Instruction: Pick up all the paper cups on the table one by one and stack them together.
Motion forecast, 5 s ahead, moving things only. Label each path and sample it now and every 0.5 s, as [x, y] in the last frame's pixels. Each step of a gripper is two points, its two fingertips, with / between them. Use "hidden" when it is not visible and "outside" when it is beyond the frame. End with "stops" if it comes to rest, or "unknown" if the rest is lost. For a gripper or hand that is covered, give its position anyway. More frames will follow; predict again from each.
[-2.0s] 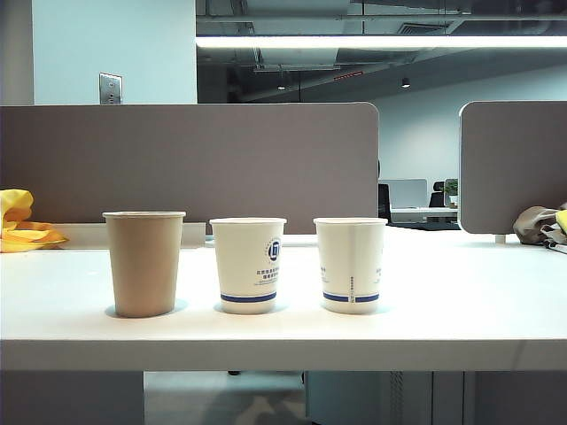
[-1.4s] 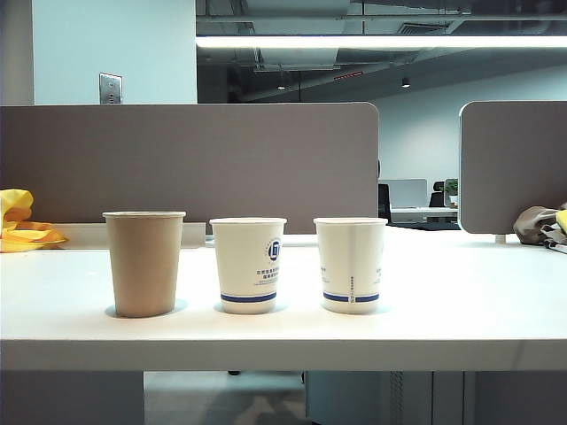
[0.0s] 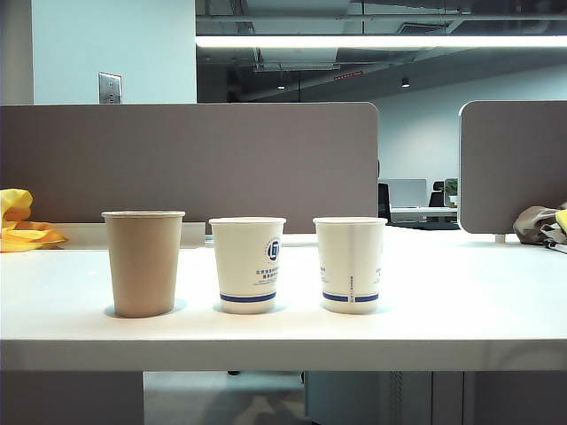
white paper cup with blue stripe: [351, 265] [351, 265] [351, 265] [351, 265] [352, 265] [358, 264] [356, 257] [346, 220] [285, 124] [194, 141] [150, 131]
robot's left gripper: outside outside [75, 24]/[75, 24] [73, 26]/[73, 26] [75, 25]/[75, 25] [68, 32]/[68, 32] [65, 35]/[65, 35] [63, 36]/[63, 36] [66, 34]/[66, 34] [68, 31]/[68, 31] [64, 35]/[64, 35]
robot's right gripper: outside outside [408, 87]/[411, 89] [364, 161]/[391, 171] [371, 204]/[400, 211] [377, 227]/[389, 229] [377, 227]/[380, 228] [370, 195]/[373, 196] [308, 93]/[311, 94] [214, 113]/[217, 114] [169, 97]/[172, 99]

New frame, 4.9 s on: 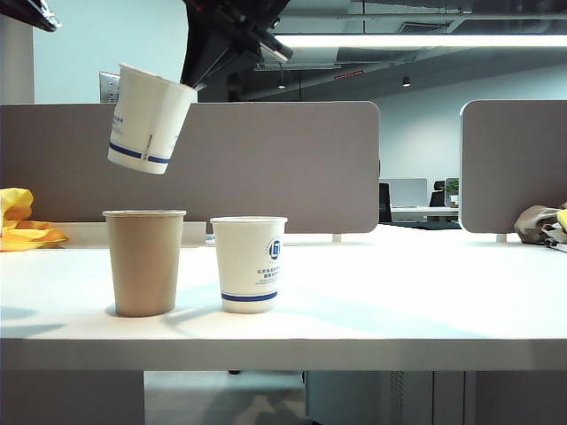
white paper cup with blue stripe: [150, 120] [152, 170] [140, 233] [137, 249] stops
white paper cup with blue stripe: [248, 265] [248, 265] [248, 265] [248, 265] [248, 265] [249, 264] [246, 247] [228, 179] [173, 146] [144, 147] [144, 178]
robot's left gripper: [64, 35]/[64, 35] [60, 41]/[60, 41] [59, 42]/[59, 42] [60, 41]/[60, 41] [60, 41]/[60, 41] [61, 43]/[61, 43] [57, 47]/[57, 47] [56, 47]/[56, 47] [42, 61]/[42, 61] [33, 67]/[33, 67] [32, 68]/[32, 68]
robot's right gripper: [174, 87]/[177, 89] [174, 141]/[178, 142] [186, 149]/[200, 154] [258, 178]/[274, 180] [275, 189]/[293, 192] [275, 209]/[294, 213] [271, 242]/[274, 243] [252, 174]/[256, 175] [191, 104]/[195, 106] [170, 140]/[174, 142] [164, 151]/[183, 159]

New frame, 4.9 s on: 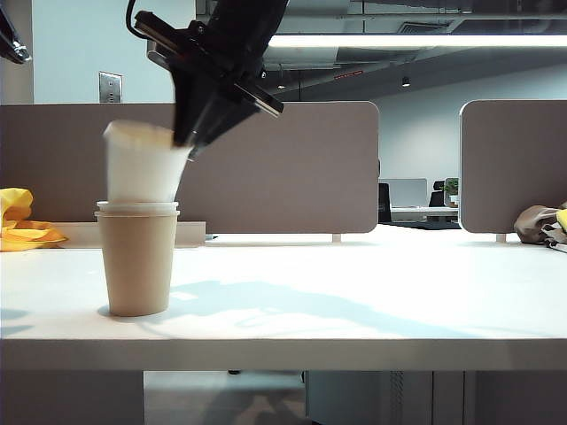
white paper cup with blue stripe: [144, 172] [139, 215] [137, 231] stops
robot's left gripper: [32, 68]/[32, 68] [32, 68]/[32, 68] outside outside outside outside outside outside outside outside outside
robot's right gripper: [167, 152]/[181, 158] [160, 149]/[186, 160] [232, 74]/[235, 76] outside outside outside outside outside outside outside outside

